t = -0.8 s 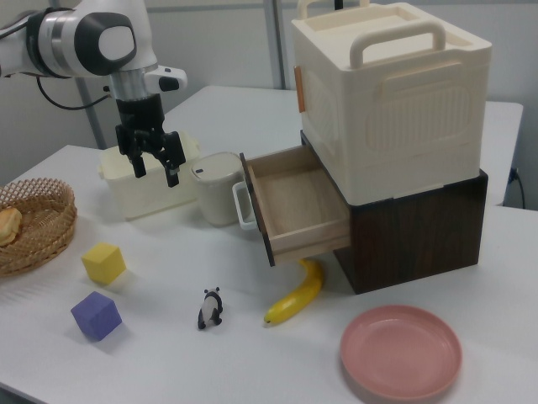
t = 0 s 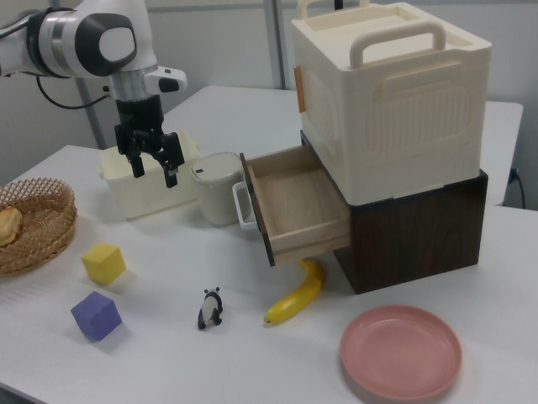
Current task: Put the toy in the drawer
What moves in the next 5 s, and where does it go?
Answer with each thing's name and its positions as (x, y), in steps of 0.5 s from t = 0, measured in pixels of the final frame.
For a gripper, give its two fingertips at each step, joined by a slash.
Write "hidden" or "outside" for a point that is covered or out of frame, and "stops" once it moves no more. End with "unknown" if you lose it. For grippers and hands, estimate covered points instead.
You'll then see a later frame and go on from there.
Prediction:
toy panda: (210, 308) (210, 308) (210, 308) (210, 308) (210, 308) (210, 308) (210, 308) (211, 308) (212, 309) (208, 272) (201, 203)
gripper: (172, 186)/(142, 177) (172, 186)/(136, 178) (172, 185)/(135, 177) (177, 190)/(141, 182) (177, 190)/(141, 183) (179, 200)/(140, 193) (214, 254)/(174, 251) (232, 290)/(193, 289) (223, 312)/(200, 312) (222, 302)/(205, 303) (207, 207)/(190, 207)

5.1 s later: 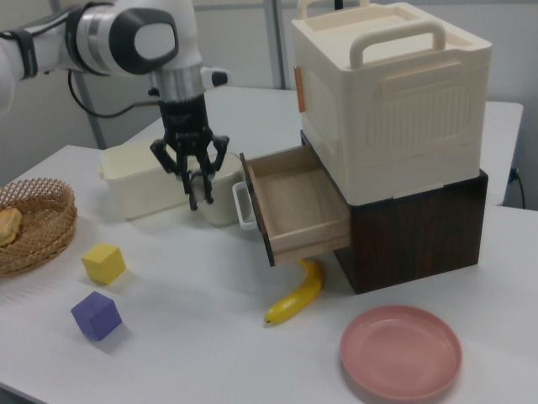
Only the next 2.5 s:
toy panda: (199, 189) (234, 194) (268, 199) (298, 203) stops
gripper: (209, 191)/(191, 192) (270, 157)/(253, 160) (301, 190)/(285, 192) (305, 204)/(290, 205) (313, 181)/(279, 182) (253, 155)/(218, 151)

